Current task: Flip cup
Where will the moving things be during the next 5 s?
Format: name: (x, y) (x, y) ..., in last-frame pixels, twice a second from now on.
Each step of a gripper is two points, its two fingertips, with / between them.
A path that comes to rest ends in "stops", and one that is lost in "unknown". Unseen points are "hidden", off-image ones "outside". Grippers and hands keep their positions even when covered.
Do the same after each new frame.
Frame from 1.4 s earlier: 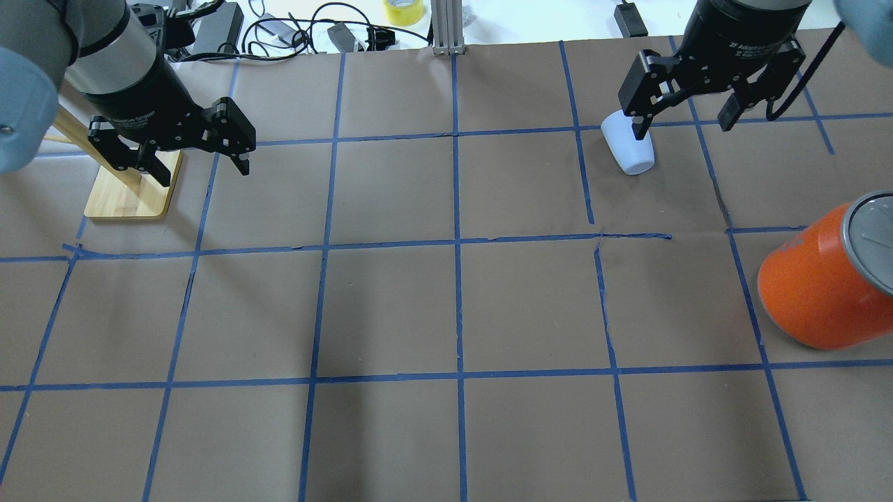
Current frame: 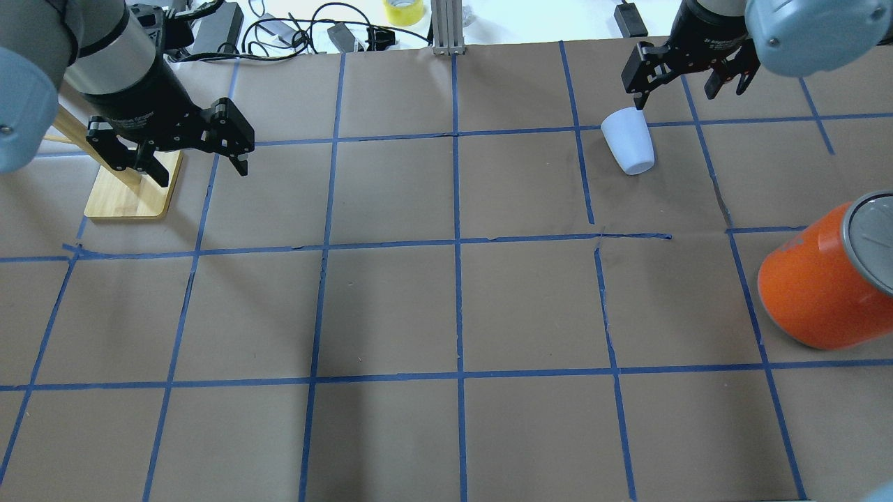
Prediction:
pale blue cup: (628, 142) (629, 143) (630, 144) (626, 143) (606, 135) (581, 129) (499, 158) (443, 182) (428, 198) (421, 210) (405, 218)
robot's right gripper: (644, 103)/(704, 95) (629, 118)/(678, 114) (612, 132)/(657, 128) (610, 133)/(653, 128) (610, 121)/(648, 117) (552, 117)/(589, 107) (456, 161)/(486, 136) (423, 198)/(432, 161) (414, 214)/(415, 176) (420, 227)/(418, 186) (422, 220)/(421, 175)

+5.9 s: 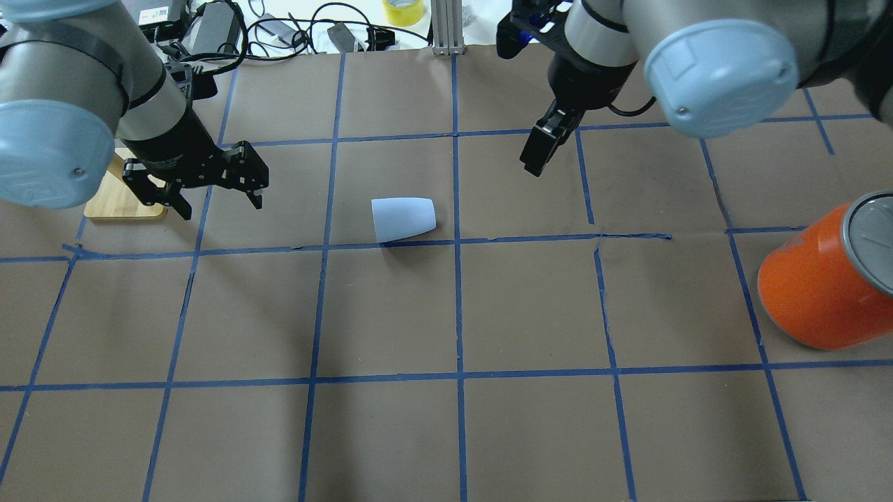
pale blue cup: (403, 219) (403, 219) (403, 219) (402, 218) (397, 215) (393, 212) (379, 204) (340, 185) (302, 165) (268, 153) (260, 163)
robot's left gripper: (195, 214)/(259, 203) (288, 210)/(335, 189) (337, 201)/(374, 174) (368, 210)/(402, 181) (378, 217)/(411, 189) (389, 213)/(407, 196) (390, 180)/(393, 177) (368, 145)/(371, 143) (306, 130)/(310, 130) (274, 142)/(277, 142) (274, 147)/(277, 146)
robot's right gripper: (533, 169)/(569, 125) (562, 155)/(622, 125) (606, 155)/(680, 132) (625, 149)/(702, 131) (619, 149)/(696, 135) (618, 149)/(694, 136) (617, 148)/(694, 136) (617, 149)/(694, 136) (617, 147)/(694, 135) stops

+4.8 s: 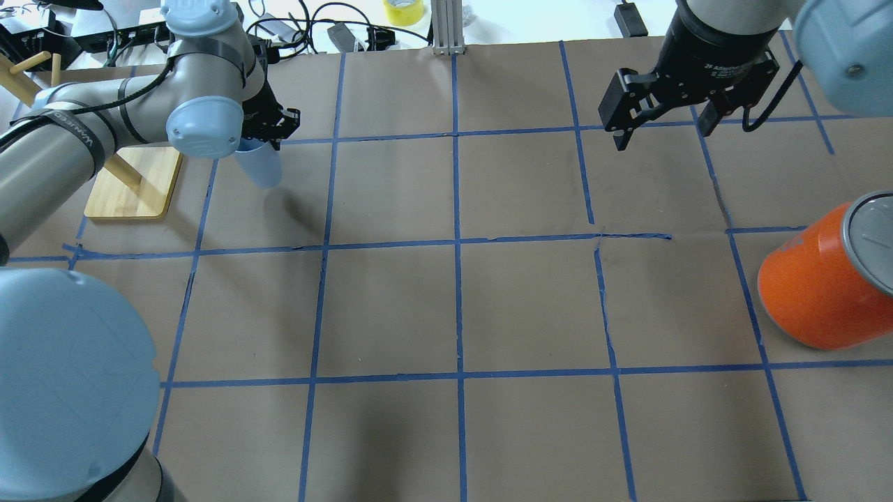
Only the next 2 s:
robot's left gripper: (273, 145)/(275, 145) (275, 148)/(279, 148) (254, 141)/(291, 139) (205, 131)/(267, 129) (179, 147)/(249, 142)

